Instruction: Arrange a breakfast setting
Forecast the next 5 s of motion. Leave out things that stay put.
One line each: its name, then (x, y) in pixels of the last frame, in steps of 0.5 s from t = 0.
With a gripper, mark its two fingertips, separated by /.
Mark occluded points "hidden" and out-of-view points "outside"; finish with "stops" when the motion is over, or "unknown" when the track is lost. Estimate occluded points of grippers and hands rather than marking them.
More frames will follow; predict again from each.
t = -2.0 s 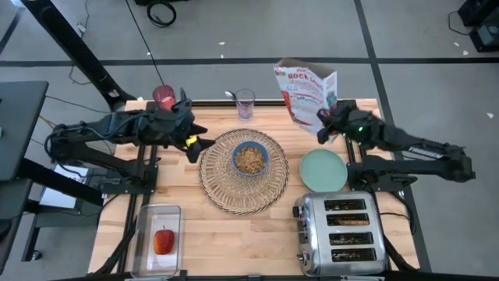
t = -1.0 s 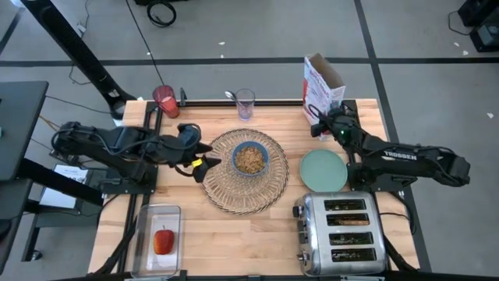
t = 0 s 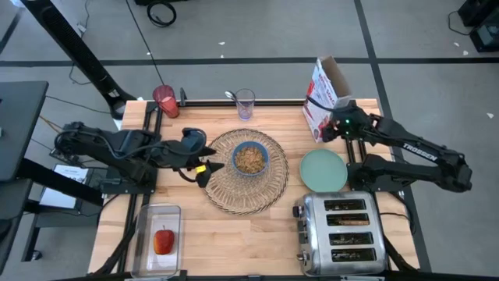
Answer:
white and red cereal box: (327, 98) (328, 99) (332, 100) (336, 100) (346, 107) (356, 114) stops
robot's left gripper: (217, 153)/(225, 166) (223, 156)/(231, 169) (226, 155)/(233, 168) (225, 155)/(233, 168) (223, 151)/(230, 165) (224, 151)/(231, 165) (233, 145)/(240, 159) (242, 134)/(245, 144) (223, 129)/(224, 134) (203, 122)/(205, 130) (203, 119)/(207, 129)
robot's right gripper: (323, 129)/(335, 126) (325, 138)/(336, 134) (322, 145)/(331, 139) (319, 145)/(330, 136) (323, 138)/(333, 128) (327, 134)/(338, 124) (322, 126)/(333, 117) (314, 122)/(315, 110) (315, 120)/(314, 111) (315, 106)/(324, 103) (342, 116)/(357, 121)

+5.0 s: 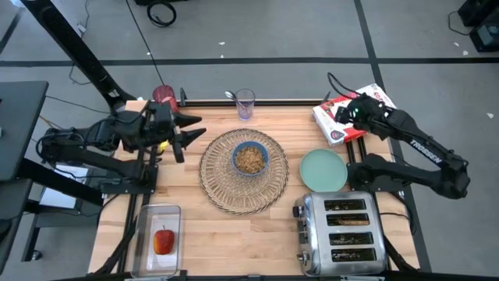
white and red cereal box: (356, 114) (356, 114) (354, 115) (351, 116) (349, 113) (347, 116) (345, 119) stops
robot's left gripper: (203, 119)/(207, 129) (203, 114)/(206, 124) (203, 114)/(206, 124) (203, 114)/(206, 124) (204, 117)/(207, 127) (204, 123)/(207, 133) (205, 128)/(207, 138) (204, 125)/(206, 135) (213, 117)/(217, 127) stops
robot's right gripper: (342, 116)/(357, 121) (353, 126)/(363, 136) (349, 125)/(359, 134) (337, 131)/(347, 138) (337, 123)/(350, 125) (332, 128)/(344, 130) (324, 134)/(336, 135) (325, 138)/(336, 138) (337, 123)/(350, 123) (341, 116)/(353, 116) (334, 113)/(345, 112)

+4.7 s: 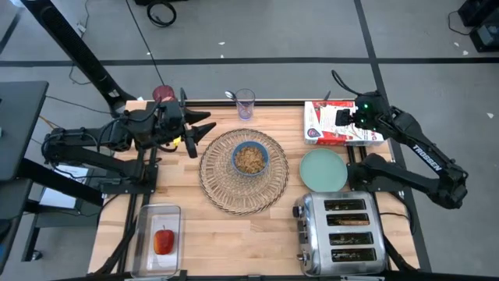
white and red cereal box: (343, 122) (343, 122) (343, 122) (343, 122) (343, 122) (341, 122) (336, 122) (325, 122) (322, 122) (319, 122) (318, 122)
robot's right gripper: (339, 114)/(351, 114) (331, 112)/(342, 111) (349, 115)/(362, 116) (367, 133)/(380, 138) (383, 128)/(391, 137) (370, 124)/(375, 134) (372, 126)/(380, 134) (358, 121)/(364, 129) (352, 121)/(356, 128) (351, 124)/(352, 127) (352, 126)/(352, 126)

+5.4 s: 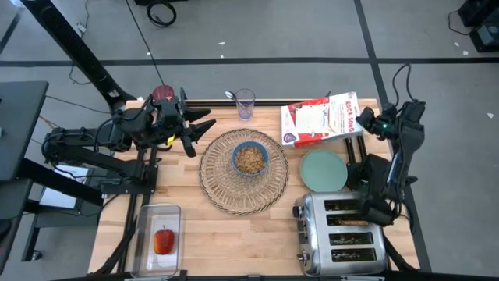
white and red cereal box: (321, 120) (357, 108) (356, 107) (346, 105) (336, 103) (328, 102) (327, 103) (328, 101) stops
robot's left gripper: (212, 110)/(216, 120) (211, 107)/(215, 117) (210, 104)/(214, 114) (216, 107)/(220, 117) (217, 106)/(220, 116) (217, 106)/(221, 116) (217, 106)/(221, 116) (218, 107)/(221, 117) (220, 117)/(223, 127) (220, 120)/(222, 131) (220, 123)/(223, 136)
robot's right gripper: (355, 117)/(356, 117) (369, 97)/(369, 97) (367, 93)/(367, 93) (362, 91)/(362, 91) (348, 91)/(348, 91) (337, 91)/(337, 91) (337, 91)/(337, 91) (341, 84)/(341, 84) (338, 89)/(338, 89) (335, 95)/(337, 92) (332, 94)/(338, 87)

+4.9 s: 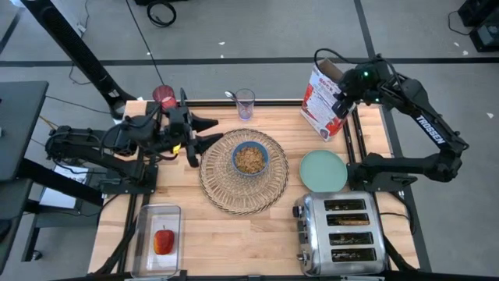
red apple: (164, 241) (164, 241) (164, 241) (164, 241) (164, 241) (164, 241) (164, 241) (164, 241) (162, 241) (168, 224) (190, 181)
robot's left gripper: (220, 122)/(223, 134) (212, 121)/(216, 134) (206, 130)/(210, 141) (212, 161)/(215, 171) (167, 215)/(178, 222) (155, 224)/(166, 227) (161, 226)/(170, 227) (161, 229)/(167, 229) (163, 230)/(164, 230) (154, 227)/(155, 227) (193, 170)/(194, 171)
robot's right gripper: (332, 95)/(337, 89) (332, 85)/(338, 78) (332, 75)/(338, 68) (335, 74)/(339, 67) (332, 94)/(336, 85) (342, 105)/(345, 97) (340, 106)/(344, 99) (337, 105)/(341, 97) (335, 102)/(339, 93) stops

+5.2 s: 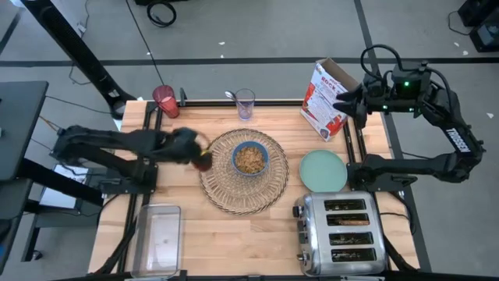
red apple: (201, 160) (208, 156) (214, 151) stops
robot's left gripper: (202, 155)/(202, 155) (217, 138)/(217, 138) (221, 145)/(221, 145) (218, 144)/(219, 145) (218, 142)/(219, 142) (215, 143)/(220, 144) (212, 141)/(219, 143) (206, 139)/(213, 141) (205, 138)/(212, 140) (207, 137)/(214, 140) (214, 128)/(220, 131)
robot's right gripper: (331, 106)/(334, 98) (330, 120)/(331, 113) (319, 134)/(319, 125) (293, 164)/(291, 152) (280, 179)/(278, 166) (268, 188)/(267, 175) (259, 185)/(256, 174) (259, 178)/(258, 173) (257, 181)/(257, 180) (254, 181)/(254, 180) (258, 183)/(256, 180)

